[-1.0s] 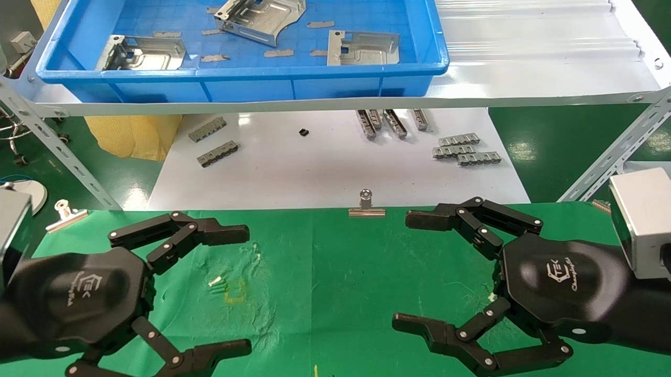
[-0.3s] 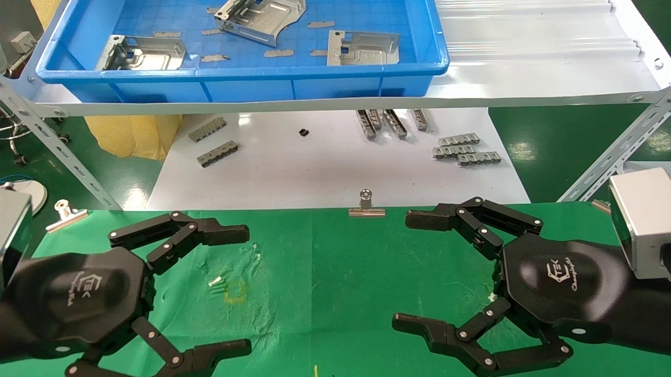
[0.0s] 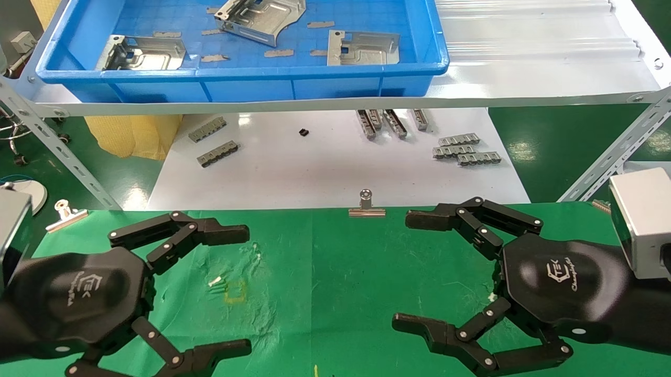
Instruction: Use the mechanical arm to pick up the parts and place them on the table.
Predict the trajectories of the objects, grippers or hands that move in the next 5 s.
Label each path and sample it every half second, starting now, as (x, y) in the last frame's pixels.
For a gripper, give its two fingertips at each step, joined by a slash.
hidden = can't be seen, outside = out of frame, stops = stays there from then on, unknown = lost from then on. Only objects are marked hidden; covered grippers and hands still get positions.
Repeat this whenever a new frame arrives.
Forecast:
robot's left gripper: (248, 332)/(245, 239) (248, 332)/(245, 239) (248, 332)/(245, 239) (248, 331)/(246, 237) (265, 164)/(245, 99) outside outside (261, 4)/outside outside outside outside
robot's right gripper: (400, 322)/(405, 219) (398, 319)/(403, 220) (389, 303)/(394, 230) (382, 278)/(385, 249) (382, 266)/(382, 259) (382, 266)/(382, 260) (382, 266)/(382, 260) (382, 272)/(383, 255) (386, 293)/(390, 237) (395, 314)/(400, 223) (400, 322)/(405, 219)

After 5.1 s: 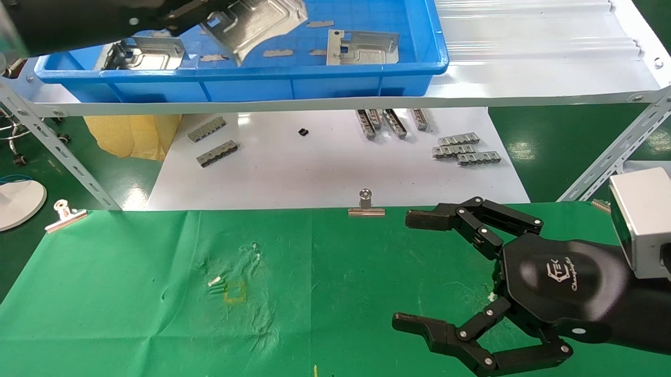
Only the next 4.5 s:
stamped metal bracket with curved cutout: (253, 21) (239, 144) (225, 267) (228, 270) (230, 273) stops
robot's left gripper: outside (220, 87)/(216, 78) (234, 230)/(234, 222) (240, 252)/(240, 245) (243, 251)/(244, 239) (244, 254)/(240, 226) (242, 256)/(234, 210) (243, 250)/(231, 197) (244, 255)/(232, 195) (246, 289)/(238, 213)

